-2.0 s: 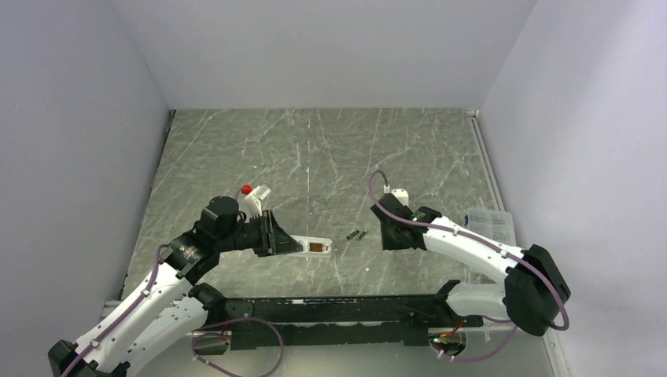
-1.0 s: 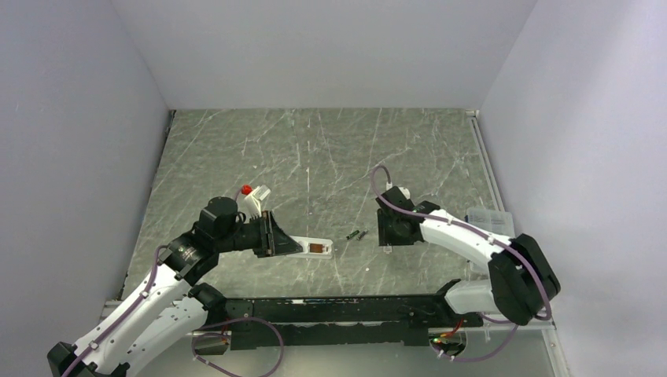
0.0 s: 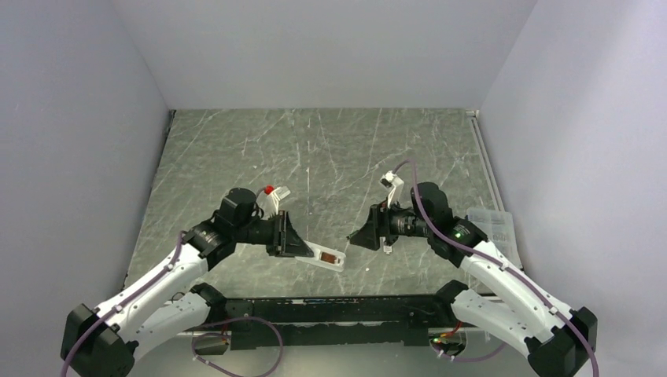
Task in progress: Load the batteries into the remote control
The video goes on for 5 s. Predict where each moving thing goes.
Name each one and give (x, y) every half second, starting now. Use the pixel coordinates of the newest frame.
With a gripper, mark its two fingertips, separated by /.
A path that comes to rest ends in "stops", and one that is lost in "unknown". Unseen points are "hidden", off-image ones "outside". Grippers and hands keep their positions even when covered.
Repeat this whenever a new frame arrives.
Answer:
white remote control: (321, 255) (324, 260) (325, 264) (325, 267) (324, 269) (325, 265) (326, 259) stops
robot's left gripper: (310, 254)/(312, 254) (314, 258)/(315, 257) (312, 262)/(313, 262) (311, 264)/(311, 264) (310, 265)/(311, 265) (306, 263)/(311, 264) (290, 243)/(305, 246) (274, 235)/(294, 238) stops
robot's right gripper: (351, 240)/(362, 232) (333, 270)/(337, 258) (329, 274)/(330, 262) (329, 272)/(330, 262) (329, 269)/(329, 265) (329, 264)/(330, 260) (331, 261)/(334, 258) (329, 253)/(333, 252) (325, 262)/(330, 261) (322, 262)/(329, 261) (322, 254)/(337, 250)

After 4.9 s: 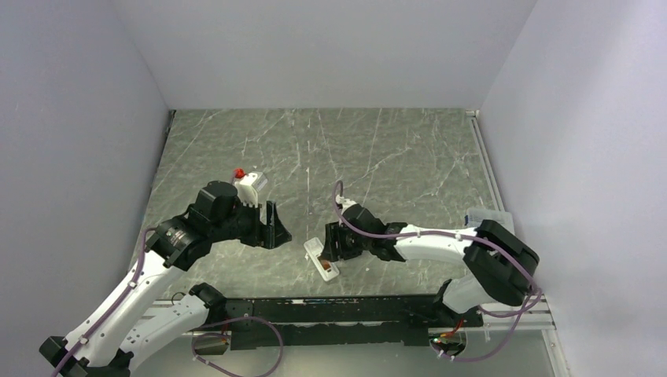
small dark battery: hidden hidden (362, 235) (362, 235) (362, 235) (362, 235) (362, 235) (362, 236) (362, 236) (362, 242) (360, 253)
robot's right gripper: (322, 256)/(335, 253) (329, 238)/(350, 231) (344, 226)/(369, 225) (353, 223)/(372, 227) (357, 224)/(370, 224) (363, 221)/(368, 220) (367, 224)/(368, 224) (365, 225)/(365, 224) (365, 228)/(365, 228) (366, 237)/(366, 237) (361, 247)/(361, 247)

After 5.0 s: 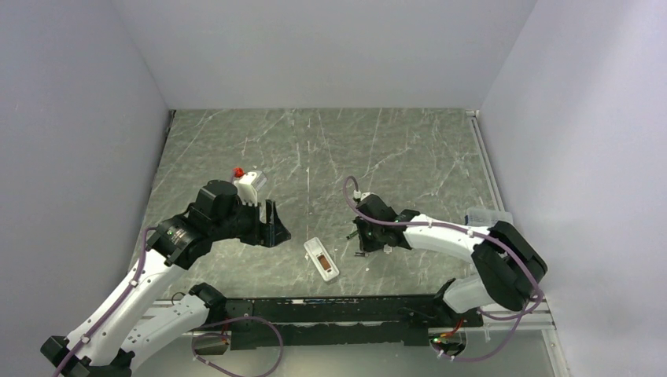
robot's right gripper: (361, 247)/(362, 247) (356, 247)/(368, 242) (354, 257)/(369, 249) (356, 256)/(366, 251) (356, 260)/(361, 256) (355, 262)/(361, 259) (357, 263)/(359, 261) (355, 261)/(357, 260) (340, 261)/(342, 260) (334, 266)/(336, 265) (330, 267)/(333, 266)

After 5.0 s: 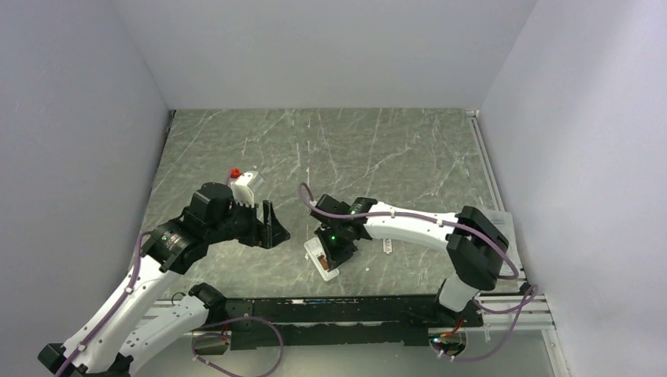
robot's left gripper: (269, 230)/(289, 234) (268, 229)/(288, 234) (267, 229)/(288, 234) (267, 229)/(287, 234) (267, 229)/(287, 234) (267, 229)/(287, 234) (267, 229)/(288, 234) (270, 231)/(290, 234) (279, 233)/(299, 233) (290, 234)/(307, 233) (300, 235)/(314, 235)

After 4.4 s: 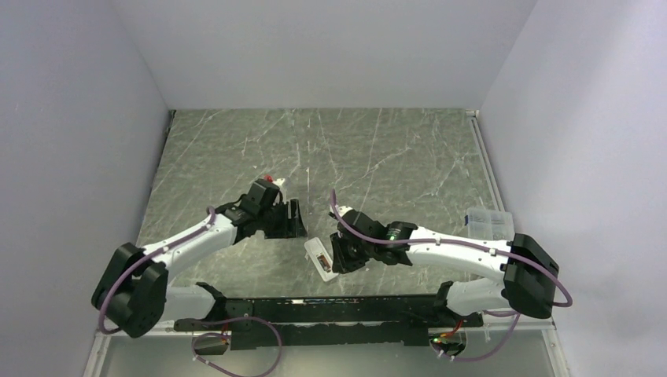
robot's left gripper: (288, 235)/(306, 234) (298, 235)/(313, 235) (304, 237)/(315, 238) (306, 239)/(314, 240) (306, 240)/(314, 240) (306, 240)/(313, 241) (306, 241)/(313, 241) (306, 240)/(313, 241) (306, 242)/(313, 243) (304, 244)/(312, 244) (301, 238)/(314, 240)
robot's right gripper: (333, 269)/(337, 268) (329, 269)/(332, 267) (330, 272)/(333, 270) (326, 269)/(329, 268) (325, 269)/(327, 268) (325, 269)/(326, 269) (320, 267)/(321, 267) (318, 267)/(320, 267) (320, 259)/(322, 258) (323, 251)/(330, 248) (334, 242)/(345, 238)

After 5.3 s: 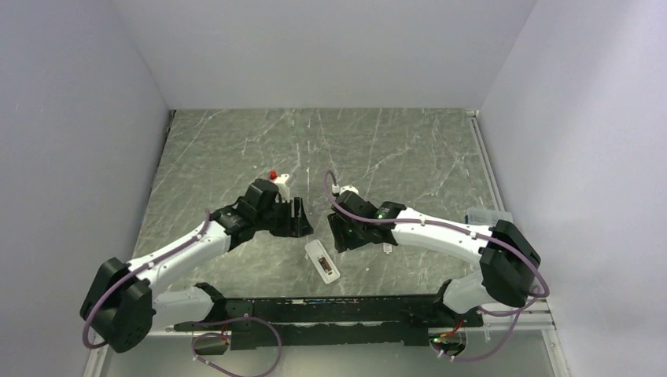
robot's left gripper: (296, 229)/(312, 230) (272, 226)/(298, 226) (257, 234)/(284, 233) stops
robot's right gripper: (336, 247)/(350, 242) (322, 261)/(336, 254) (313, 265)/(323, 260) (314, 266)/(325, 261) (315, 267)/(324, 263) (317, 267)/(323, 264) (316, 267)/(325, 262) (313, 262)/(326, 256) (321, 249)/(334, 242) (337, 235)/(350, 230) (340, 231)/(353, 227)

